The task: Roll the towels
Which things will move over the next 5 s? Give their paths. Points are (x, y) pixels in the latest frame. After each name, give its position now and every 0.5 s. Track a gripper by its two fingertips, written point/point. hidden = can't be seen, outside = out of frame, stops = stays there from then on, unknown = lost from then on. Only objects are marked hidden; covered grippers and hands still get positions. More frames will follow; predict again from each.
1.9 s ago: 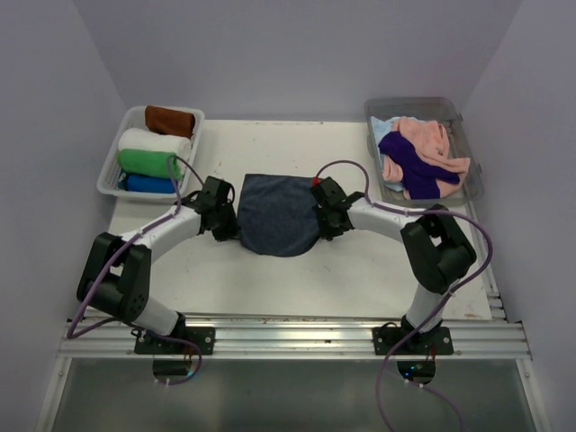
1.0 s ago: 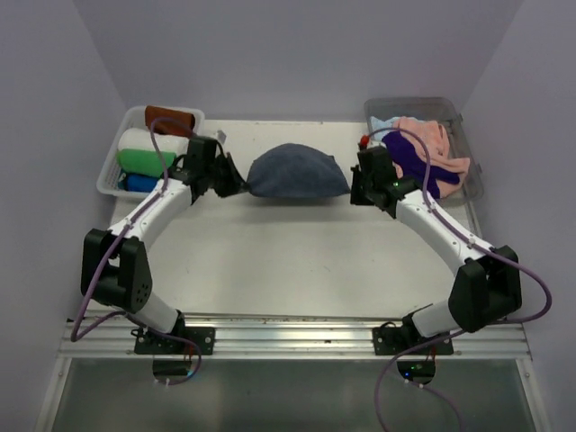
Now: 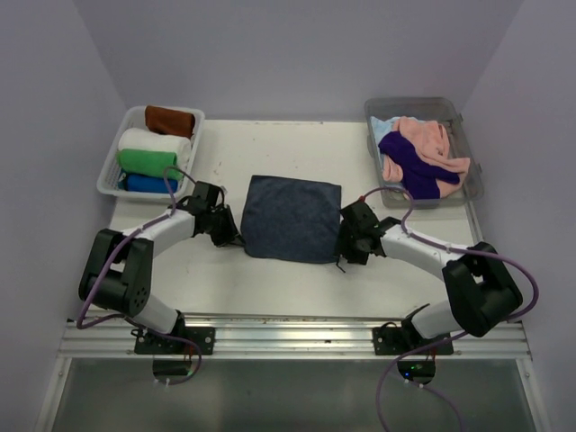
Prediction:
dark blue towel: (292, 220) (292, 220) (293, 216) (297, 199) (295, 200) (290, 232) (284, 242) (281, 234) (281, 237) stops
robot's left gripper: (244, 243)/(244, 243) (243, 245)/(243, 245) (245, 231)/(245, 231) (245, 175)/(245, 175) (222, 168)/(222, 168) (210, 197)/(210, 197) (233, 203)/(233, 203) (231, 196)/(231, 196) (227, 238)/(227, 238) (228, 245)/(228, 245) (230, 256)/(230, 256)
robot's right gripper: (334, 256)/(347, 260) (330, 255)/(336, 259) (338, 242)/(338, 242) (343, 185)/(343, 185) (365, 186)/(365, 186) (371, 222)/(371, 222) (340, 211)/(340, 211) (331, 197)/(331, 197) (332, 237)/(332, 237) (334, 237)/(334, 237) (335, 242)/(335, 242)

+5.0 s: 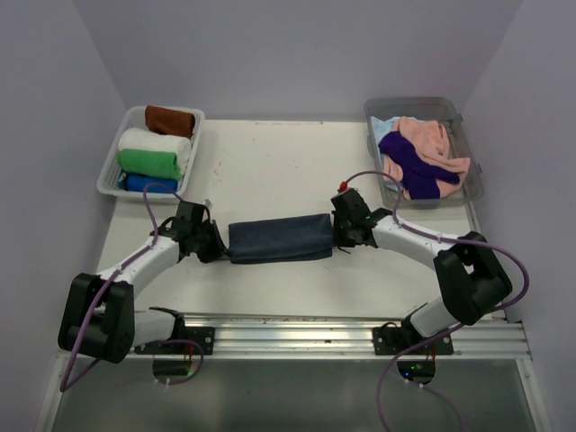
dark blue towel: (280, 239) (280, 240) (284, 239) (294, 237) (298, 236) (295, 238) (290, 238) stops
robot's left gripper: (230, 256)/(230, 256) (221, 240)/(235, 234) (245, 250)/(248, 249) (266, 211)/(269, 211) (264, 196)/(273, 194) (269, 236)/(276, 236) (260, 264)/(274, 264) (264, 283)/(276, 283) (270, 283)/(278, 283) (276, 284)/(279, 283) (266, 282)/(276, 280)
robot's right gripper: (335, 242)/(335, 242) (330, 230)/(337, 230) (318, 224)/(318, 224) (330, 257)/(330, 257) (326, 250)/(326, 250) (318, 270)/(318, 270) (306, 266)/(311, 264) (318, 279)/(319, 279) (315, 275)/(326, 272) (314, 280)/(324, 278) (315, 281)/(317, 280)

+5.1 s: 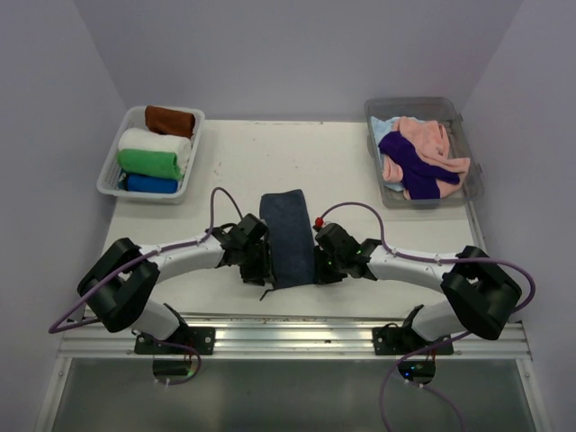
dark blue towel: (289, 239) (289, 238) (288, 238) (288, 237) (288, 237) (289, 237) (289, 235) (288, 231) (287, 224) stops
robot's left gripper: (265, 283)/(276, 281) (276, 285)/(278, 285) (274, 284)/(274, 284) (271, 279)/(271, 279) (265, 282)/(279, 279) (276, 284)/(282, 282) (273, 279)/(273, 279) (270, 267)/(270, 267) (265, 254)/(265, 254) (262, 244)/(269, 241) (263, 237)/(265, 236)
robot's right gripper: (314, 281)/(317, 281) (313, 282)/(317, 281) (316, 279)/(316, 279) (315, 270)/(315, 270) (314, 270)/(314, 270) (315, 271)/(315, 271) (317, 270)/(317, 270) (313, 260)/(313, 260) (309, 244)/(309, 244) (307, 240)/(313, 239) (313, 231)/(313, 231)

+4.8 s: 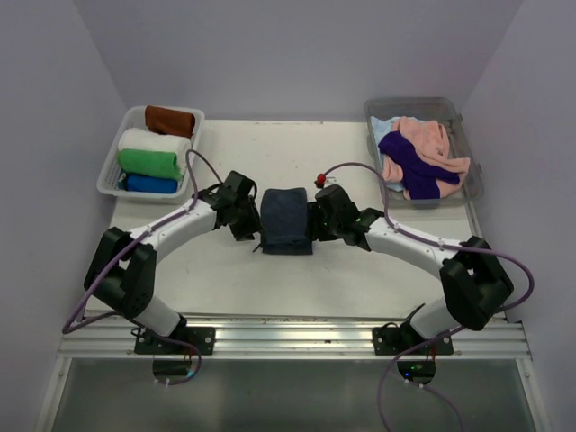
robot's left gripper: (255, 237)/(264, 233) (278, 246)/(278, 246) (278, 241)/(278, 241) (276, 241)/(284, 241) (260, 230)/(266, 228) (261, 222)/(266, 221) (268, 240)/(272, 239) (262, 238)/(267, 237) (245, 233)/(260, 232) (229, 243)/(243, 238) (242, 257)/(258, 247)
robot's right gripper: (307, 233)/(318, 232) (311, 242)/(311, 242) (304, 236)/(304, 236) (299, 236)/(299, 236) (297, 230)/(297, 230) (295, 236)/(295, 236) (296, 227)/(296, 227) (300, 249)/(300, 249) (287, 251)/(296, 246) (275, 267)/(282, 258) (277, 256)/(277, 256)

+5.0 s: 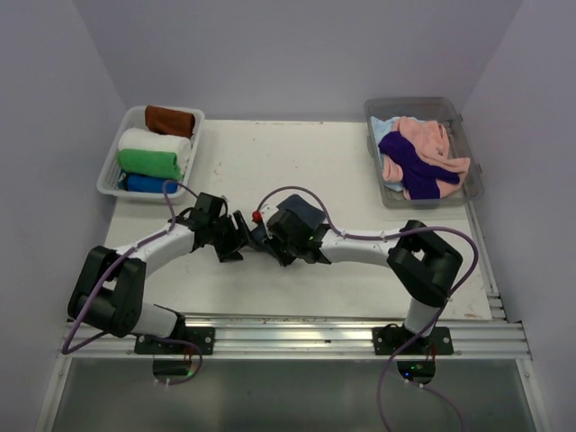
robot's left gripper: (243, 257)/(259, 246) (252, 248)/(264, 239) (261, 242)/(261, 242) (260, 243)/(260, 243) (259, 244)/(259, 244) (247, 244)/(259, 233) (253, 240)/(259, 234) (259, 228)/(264, 223) (263, 231)/(268, 227) stops
robot's right gripper: (277, 255)/(277, 255) (276, 257)/(276, 257) (272, 261)/(279, 254) (259, 253)/(267, 245) (264, 254)/(264, 254) (266, 246)/(266, 246) (270, 237)/(270, 237) (269, 239)/(269, 239) (272, 243)/(274, 243) (273, 247)/(281, 247) (280, 257)/(280, 257)

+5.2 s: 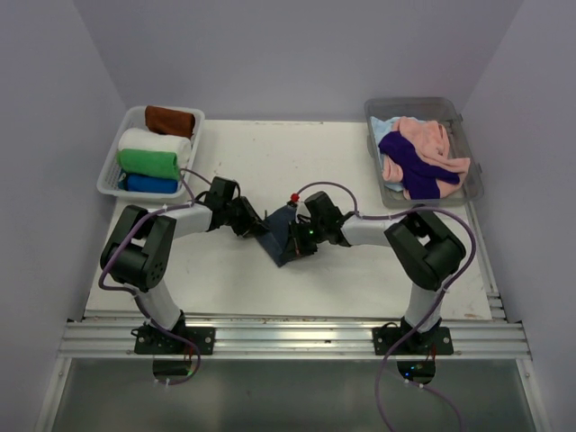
robot's left gripper: (265, 232)/(269, 229) (266, 233)/(270, 230) (266, 233)/(269, 230) (266, 233)/(269, 230) (264, 233)/(272, 227) (247, 231)/(263, 217) (239, 239)/(254, 225) (250, 245)/(263, 233) (258, 244)/(266, 237) (262, 238)/(272, 230) (269, 236)/(274, 232)
robot's right gripper: (282, 260)/(282, 260) (292, 257)/(299, 255) (273, 254)/(280, 248) (276, 256)/(286, 247) (283, 251)/(283, 251) (275, 255)/(276, 254) (276, 257)/(277, 256) (279, 256)/(280, 256) (280, 255)/(280, 255) (281, 255)/(282, 255) (287, 241)/(299, 239)

